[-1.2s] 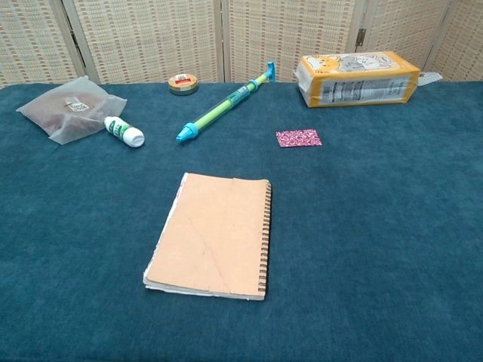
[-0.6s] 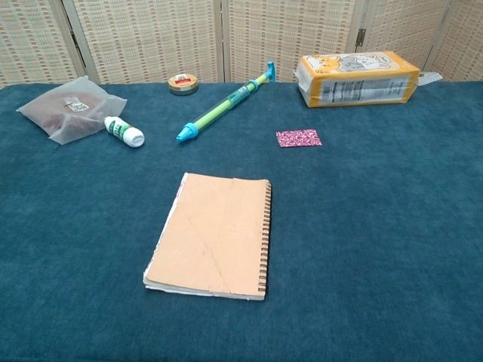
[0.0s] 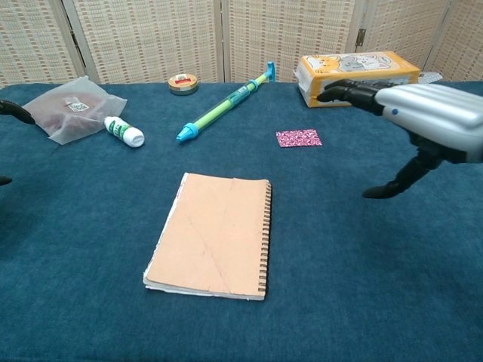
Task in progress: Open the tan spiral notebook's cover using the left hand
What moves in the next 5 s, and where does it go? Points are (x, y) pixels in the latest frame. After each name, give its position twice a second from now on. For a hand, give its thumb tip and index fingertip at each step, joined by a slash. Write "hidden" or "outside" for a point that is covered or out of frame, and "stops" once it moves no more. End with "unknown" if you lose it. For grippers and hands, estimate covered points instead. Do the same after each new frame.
tan spiral notebook: (214, 236) (214, 236) (212, 236) (202, 233) (187, 229) (184, 227) (182, 224) (180, 221) (178, 217) (177, 216) (167, 216)
left robot hand: (11, 180)/(33, 122) (59, 204)/(82, 143) (86, 217)/(108, 154) (105, 220)/(127, 161) (120, 215)/(142, 167) (130, 211)/(156, 168) (137, 213)/(165, 163) (137, 211)/(166, 156) (135, 205)/(172, 158) (134, 200)/(167, 171) (130, 193)/(157, 175)
right robot hand: (364, 195)/(318, 98) (311, 217)/(269, 129) (281, 230)/(240, 147) (255, 234)/(215, 152) (238, 227)/(201, 145) (235, 222)/(198, 141) (232, 219)/(195, 138) (232, 216)/(194, 134) (231, 213)/(192, 132) (231, 212)/(191, 130) (237, 205)/(194, 119)

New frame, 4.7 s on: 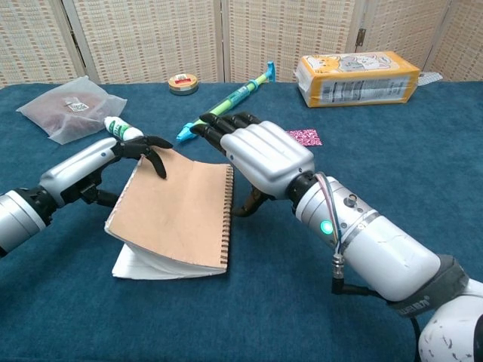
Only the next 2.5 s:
tan spiral notebook: (177, 216) (160, 216) (139, 215) (149, 224) (168, 225) (190, 239)
left robot hand: (134, 198)/(164, 177) (128, 189)/(152, 173) (120, 173)/(145, 160) (175, 157)/(193, 164) (232, 172)/(245, 155) (232, 169)/(245, 106)
right robot hand: (232, 211)/(190, 129) (241, 201)/(196, 112) (332, 102)/(321, 0) (427, 54)/(440, 0) outside outside

